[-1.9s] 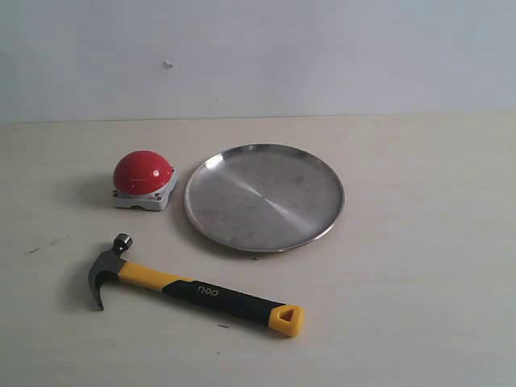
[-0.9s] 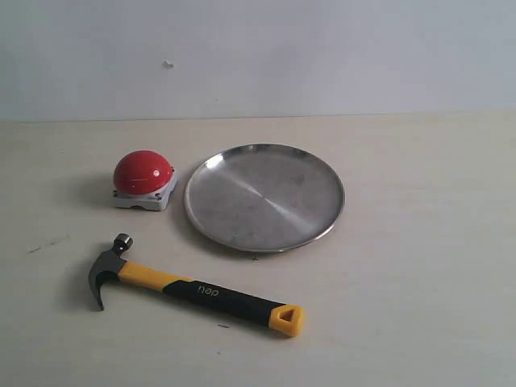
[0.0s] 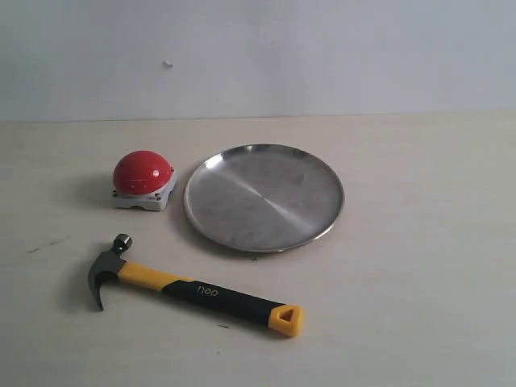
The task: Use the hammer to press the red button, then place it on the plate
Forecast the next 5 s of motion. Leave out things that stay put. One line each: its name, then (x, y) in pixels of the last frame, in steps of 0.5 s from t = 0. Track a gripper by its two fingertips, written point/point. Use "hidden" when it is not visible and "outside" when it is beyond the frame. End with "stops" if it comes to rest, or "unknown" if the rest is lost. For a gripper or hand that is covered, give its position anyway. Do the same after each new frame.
robot's right gripper: outside (389, 202)/(399, 197) (281, 250)/(292, 232) (194, 245)/(210, 217) (157, 263)/(178, 230) (147, 290)/(162, 253) (127, 293)/(142, 258) (132, 300)/(147, 265) (142, 295)/(150, 275) (119, 278)/(136, 261) (106, 251)/(127, 236)

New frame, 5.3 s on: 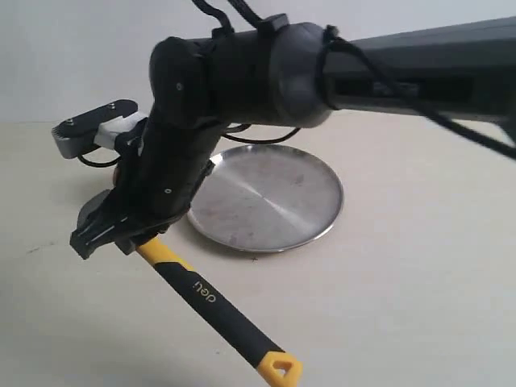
yellow and black claw hammer: (190, 285) (230, 281) (262, 251) (233, 233) (179, 231) (142, 227) (142, 221) (146, 219) (156, 218) (163, 219) (168, 219)
robot's left gripper: outside outside outside outside outside outside outside (21, 220)/(38, 231) (85, 237)/(98, 269) (98, 246)/(112, 279) (133, 261)/(147, 304)
robot's right gripper: (125, 246)/(147, 231) (180, 223)/(206, 213) (256, 172)/(280, 174) (241, 143)/(258, 153) (193, 143)/(210, 153) (166, 133)/(183, 146) (180, 124)/(195, 139) (185, 123)/(199, 139) (198, 132)/(211, 149) (203, 134)/(216, 151) (214, 150)/(227, 167)

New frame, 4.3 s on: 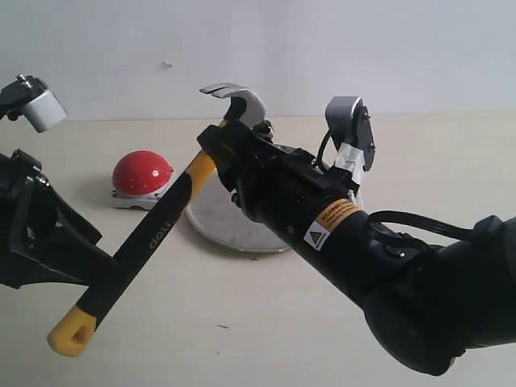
yellow and black claw hammer: (161, 219) (166, 219) (171, 220) (176, 220) (171, 223) (164, 223) (166, 217) (167, 212) (150, 157) (142, 134) (121, 118)
robot's left gripper: (94, 244)/(109, 277) (132, 258)/(144, 301) (134, 271)/(151, 309) (148, 275)/(160, 297) (146, 267)/(154, 283) (140, 257)/(149, 273) (139, 257)/(148, 274) (141, 246)/(151, 262) (129, 193)/(143, 207) (121, 173)/(136, 187) (108, 155)/(125, 165)
robot's right gripper: (203, 134)/(216, 151) (210, 146)/(223, 163) (214, 150)/(228, 167) (217, 149)/(230, 166) (220, 166)/(237, 189) (212, 179)/(236, 206) (200, 178)/(242, 212) (316, 241)/(342, 236) outside (484, 335)/(484, 334) (481, 342)/(481, 342)

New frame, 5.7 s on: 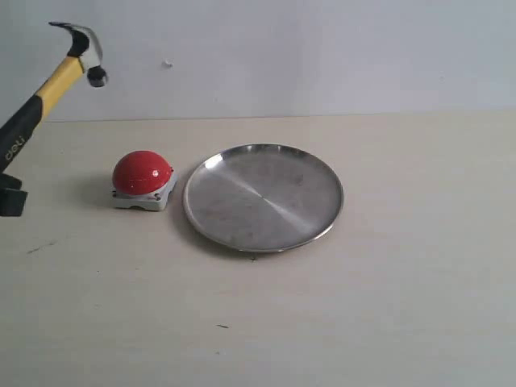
yellow and black claw hammer: (23, 127) hidden (38, 182) (70, 193) (74, 163) (64, 124) (110, 217) (167, 182) (224, 146) (249, 145) (257, 161)
red dome button on grey base: (144, 180) (144, 180) (144, 180) (144, 180) (144, 180) (144, 180) (143, 179) (137, 177) (131, 174) stops
robot's left gripper: outside/(14, 187) outside (26, 236)/(48, 235) (72, 220)/(92, 221) (71, 202)/(91, 203) (45, 150)/(67, 151) (95, 264)/(114, 266) (116, 180)/(135, 178) (244, 178)/(256, 170) (268, 176)/(279, 167) (269, 200)/(280, 192)

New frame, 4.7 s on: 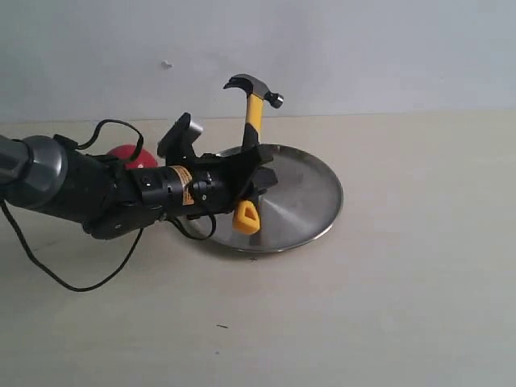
yellow and black claw hammer: (252, 152) (260, 168) (258, 170) (255, 172) (259, 175) (264, 179) stops
robot's left gripper: (266, 187)/(277, 178) (272, 200)/(283, 192) (267, 201)/(278, 193) (266, 200)/(280, 190) (268, 201)/(283, 191) (268, 201)/(295, 182) (254, 164)/(254, 164) (120, 100)/(120, 100) (8, 83)/(8, 83) outside outside

